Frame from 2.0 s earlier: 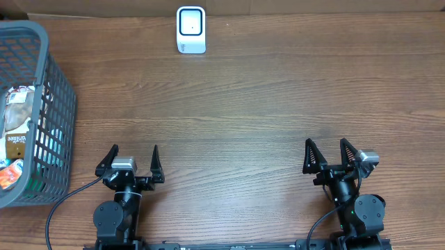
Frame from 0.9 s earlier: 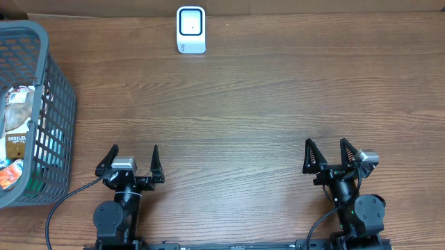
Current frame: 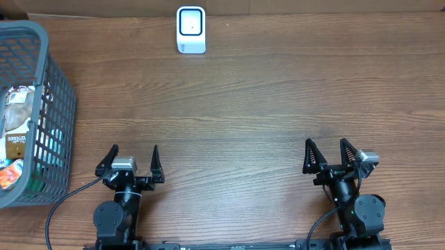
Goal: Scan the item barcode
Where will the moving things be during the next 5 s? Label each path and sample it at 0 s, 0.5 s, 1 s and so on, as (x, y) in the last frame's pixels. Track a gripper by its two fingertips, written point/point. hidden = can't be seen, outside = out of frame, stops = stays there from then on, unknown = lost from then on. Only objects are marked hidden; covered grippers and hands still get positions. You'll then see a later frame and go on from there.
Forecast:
robot's left gripper: (118, 146)/(155, 146) (118, 146)/(155, 146) (118, 146)/(155, 146) (118, 146)/(155, 146) (118, 146)/(155, 146) (118, 146)/(155, 146) (118, 146)/(155, 146) (118, 146)/(155, 146) (116, 147)/(154, 147) (114, 129)/(154, 133) (118, 109)/(159, 111)

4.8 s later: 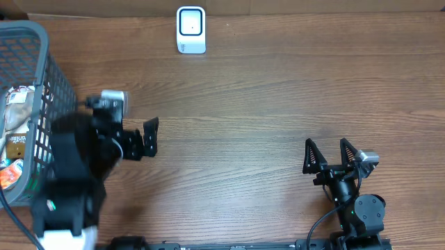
robot's left gripper: (116, 116)/(156, 120) (125, 95)/(162, 96) (66, 83)/(107, 69) outside/(14, 84) outside outside (0, 187)/(22, 151) (6, 193)/(29, 158) (14, 198)/(36, 165) (24, 202)/(44, 171) (26, 201)/(43, 175)

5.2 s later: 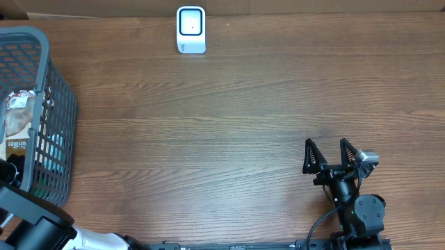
jar with green lid: (35, 186) (35, 186) (35, 186) (33, 182) hidden (95, 72) (180, 78) (223, 93) (240, 110) (245, 115) (245, 115)
robot's left gripper: (27, 201)/(43, 177) (29, 199)/(42, 178) (28, 199)/(42, 177) (26, 195)/(39, 173) outside (36, 81)/(64, 64) (169, 71)/(194, 68) (214, 89)/(234, 88) (232, 101)/(252, 102) (235, 106)/(259, 107) (213, 75)/(243, 74)

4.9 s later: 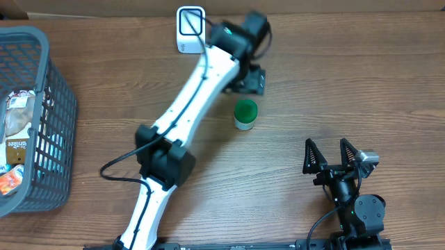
beige and brown snack bag: (24, 127) (24, 127) (24, 127) (24, 126) (24, 125) (24, 123) (12, 117) (33, 144) (29, 136) stops
robot's left gripper: (224, 90)/(254, 90) (76, 37)/(108, 18) outside outside/(33, 118) (18, 140)/(48, 127) (34, 136)/(38, 134) (16, 128)/(16, 128) outside outside/(3, 53) outside outside/(28, 116)

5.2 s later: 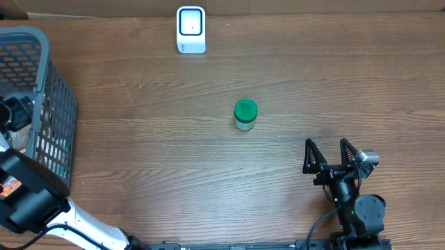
beige and brown snack bag: (28, 135) (28, 134) (29, 130) (29, 113) (42, 58) (164, 60) (201, 97) (213, 114) stops
robot's left gripper: (3, 140)/(37, 119) (18, 146)/(51, 129) (37, 140)/(38, 140) (4, 120)/(6, 118) (18, 41)/(22, 40) (181, 75)/(183, 74) (204, 103)/(206, 102) (193, 108)/(216, 107) (58, 76)/(90, 60) outside (6, 160)/(24, 134)

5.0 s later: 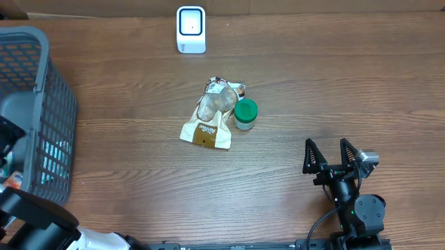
light teal soft packet: (51, 160) (51, 160) (49, 158) (39, 149) (39, 149) (39, 149) (39, 149) (41, 148) (42, 146) (34, 115) (21, 56)
robot's left gripper: (6, 160)/(24, 134) (43, 170)/(59, 150) (54, 157)/(54, 157) outside (55, 68)/(55, 68) outside outside/(14, 141) (31, 169)/(48, 149) (44, 157)/(48, 152) (3, 129)/(5, 127) (66, 64)/(69, 63)

